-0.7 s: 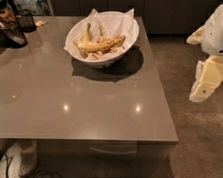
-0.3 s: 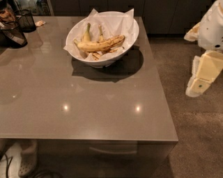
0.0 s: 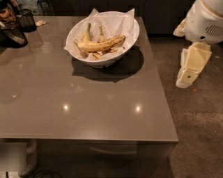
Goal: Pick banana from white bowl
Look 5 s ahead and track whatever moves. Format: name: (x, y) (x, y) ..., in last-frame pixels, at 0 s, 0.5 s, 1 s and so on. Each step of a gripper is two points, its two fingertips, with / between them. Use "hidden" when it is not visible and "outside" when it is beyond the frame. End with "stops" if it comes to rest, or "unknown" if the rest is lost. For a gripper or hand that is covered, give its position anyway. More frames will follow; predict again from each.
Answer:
robot gripper: (182, 86)/(175, 33) (165, 75)/(155, 28) (158, 69)/(147, 23) (151, 61)/(140, 15) (138, 45)/(125, 2) (134, 43)/(122, 0) (124, 39)/(114, 0) (112, 35)/(102, 0) (104, 36)/(94, 4) (99, 39)/(89, 10) (99, 42)/(90, 17)

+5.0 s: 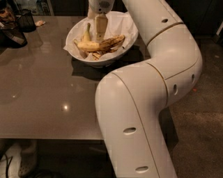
spotted yellow banana: (100, 45) (100, 45) (100, 45) (100, 45) (100, 45) (100, 45) (102, 43) (108, 37) (110, 36) (111, 38) (114, 41)
robot gripper: (99, 42)/(90, 17) (100, 47)/(92, 27) (102, 51)/(95, 32) (103, 54)/(97, 36) (104, 54)/(99, 39) (104, 53)/(100, 41) (105, 50)/(102, 39) (110, 45)/(106, 34) (111, 45)/(108, 33) (112, 48)/(109, 35) (115, 52)/(111, 39)

